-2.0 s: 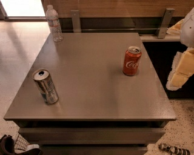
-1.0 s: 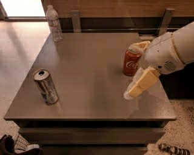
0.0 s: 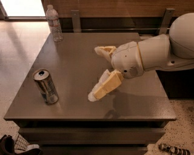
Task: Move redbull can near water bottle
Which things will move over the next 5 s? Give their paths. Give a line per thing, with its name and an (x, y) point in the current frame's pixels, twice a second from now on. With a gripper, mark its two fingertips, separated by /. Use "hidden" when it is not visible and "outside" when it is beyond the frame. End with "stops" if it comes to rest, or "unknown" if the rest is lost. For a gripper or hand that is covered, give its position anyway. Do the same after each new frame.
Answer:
robot gripper: (91, 98)/(96, 50) (87, 99)/(93, 51) (78, 101)/(85, 57) (71, 101)/(78, 57) (62, 104)/(70, 61) (55, 108)/(63, 65) (48, 113)/(56, 68) (41, 108)/(49, 72) (38, 101)/(45, 77) (37, 95)/(43, 79) (37, 90)/(43, 75)

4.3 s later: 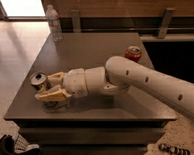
silver Red Bull can: (44, 89) (44, 85) (43, 81) (45, 73) (52, 58) (58, 43) (65, 37) (69, 36) (70, 32) (69, 30) (65, 29)
robot gripper: (37, 97)/(43, 80) (37, 92)/(43, 76) (37, 87)/(43, 72) (39, 78)/(45, 64) (46, 61)/(52, 51) (53, 44)/(58, 37) (59, 37)/(64, 32) (63, 35)/(68, 31) (64, 32)/(69, 28) (63, 30)/(68, 26) (59, 30)/(65, 25)

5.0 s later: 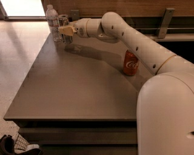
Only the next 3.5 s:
silver Red Bull can: (65, 29) (62, 28) (59, 28) (58, 29) (62, 31) (65, 33) stops
robot gripper: (59, 30)/(65, 25) (56, 29)/(62, 24) (53, 28)/(59, 24) (52, 29)/(59, 25) (55, 31)/(62, 27) (58, 32)/(65, 28) stops

